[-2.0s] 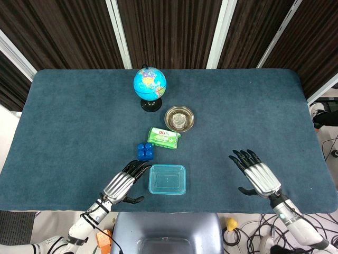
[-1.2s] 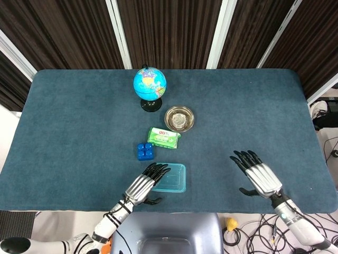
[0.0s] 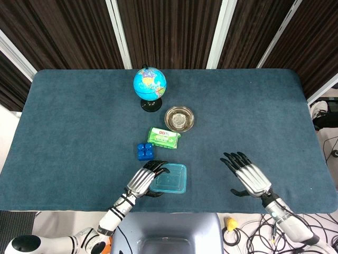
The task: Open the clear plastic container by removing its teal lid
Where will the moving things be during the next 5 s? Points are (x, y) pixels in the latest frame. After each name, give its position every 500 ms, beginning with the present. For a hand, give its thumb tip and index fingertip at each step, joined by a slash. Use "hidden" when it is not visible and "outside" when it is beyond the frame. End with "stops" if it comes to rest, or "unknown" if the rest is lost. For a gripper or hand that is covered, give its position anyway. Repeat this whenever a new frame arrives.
teal lid: (168, 178) (168, 180) (167, 182) (166, 182) stops
clear plastic container: (168, 178) (168, 180) (167, 182) (166, 183) stops
left robot hand: (163, 194)/(170, 172) (163, 195)/(169, 175) (161, 197)/(169, 176) (161, 197)/(168, 176) (160, 197)/(167, 176) (160, 197)/(166, 176) (159, 197)/(166, 177) (159, 197)/(166, 177) stops
right robot hand: (231, 190)/(221, 159) (201, 199)/(190, 178) (187, 198)/(180, 186) (182, 199)/(176, 189) (180, 199)/(174, 190) stops

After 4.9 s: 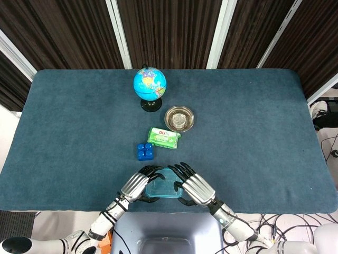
left robot hand: (159, 198)/(165, 179) (159, 199)/(164, 180) (159, 199)/(163, 180) (158, 199)/(162, 180) (157, 198)/(161, 180) (155, 198)/(161, 179) (154, 198)/(160, 176) (154, 198)/(160, 177) (154, 201)/(160, 178) (153, 201)/(160, 178) (151, 198)/(156, 168)
right robot hand: (178, 198)/(176, 191) (178, 199)/(176, 192) (178, 199)/(177, 191) (178, 197)/(177, 190) (177, 196)/(176, 189) (175, 196)/(173, 188) (173, 195)/(172, 187) (172, 193)/(171, 185) (171, 191)/(168, 184) (171, 194)/(168, 186) (174, 195)/(171, 188)

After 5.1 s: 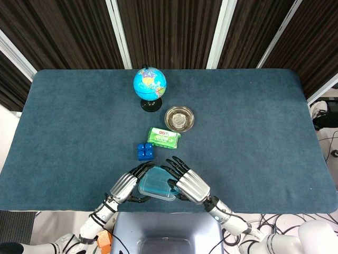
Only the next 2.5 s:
teal lid: (160, 181) (172, 175) (209, 156) (214, 169) stops
left robot hand: (150, 197)/(155, 165) (134, 182)/(136, 152) (105, 171)/(102, 141) (105, 178)/(106, 148) (95, 183)/(98, 152) (59, 197)/(57, 167)
right robot hand: (175, 195)/(172, 188) (185, 188)/(183, 182) (220, 168)/(219, 162) (220, 187)/(209, 156) (243, 196)/(231, 161) (329, 203)/(329, 177)

